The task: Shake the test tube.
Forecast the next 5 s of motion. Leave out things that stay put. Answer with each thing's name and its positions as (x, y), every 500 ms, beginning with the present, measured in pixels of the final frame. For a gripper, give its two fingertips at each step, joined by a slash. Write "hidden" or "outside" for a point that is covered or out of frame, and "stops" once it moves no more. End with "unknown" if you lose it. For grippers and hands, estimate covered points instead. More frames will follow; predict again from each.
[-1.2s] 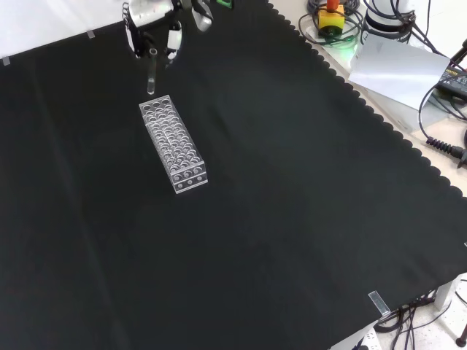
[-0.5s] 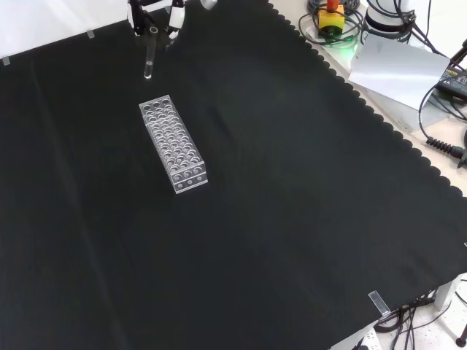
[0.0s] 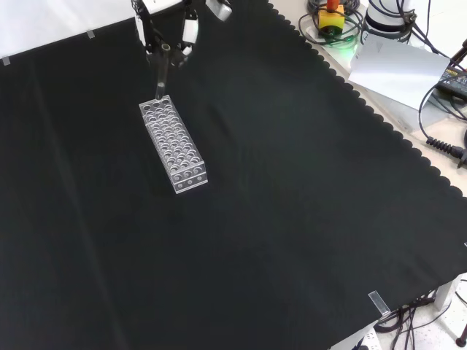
clear test tube: (163, 72) (172, 84) (159, 54) (148, 24) (149, 31) (156, 61) (166, 80) (154, 59) (142, 24) (140, 13) (146, 35)
robot gripper: (158, 57)/(172, 59) (169, 65)/(185, 67) (154, 35)/(168, 37) (143, 8)/(155, 9) (143, 16)/(156, 17) (150, 44)/(164, 45) (161, 64)/(175, 65) (149, 42)/(162, 43) (136, 9)/(148, 10) (133, 4)/(145, 4) (139, 23)/(152, 23)

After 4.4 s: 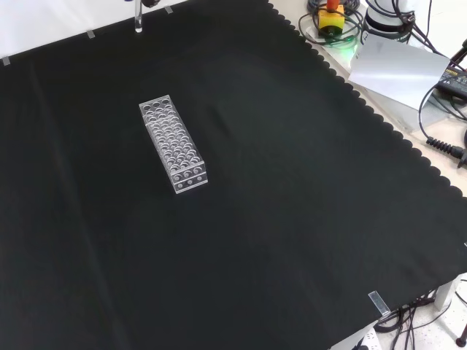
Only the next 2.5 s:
clear test tube: (139, 9) (145, 31) (151, 53) (152, 60) (144, 36) (142, 12)
robot gripper: (132, 0)/(144, 0) (138, 19)/(151, 19) (144, 38)/(158, 39) (146, 42)/(160, 43) (138, 19)/(151, 20) (135, 0)/(147, 0)

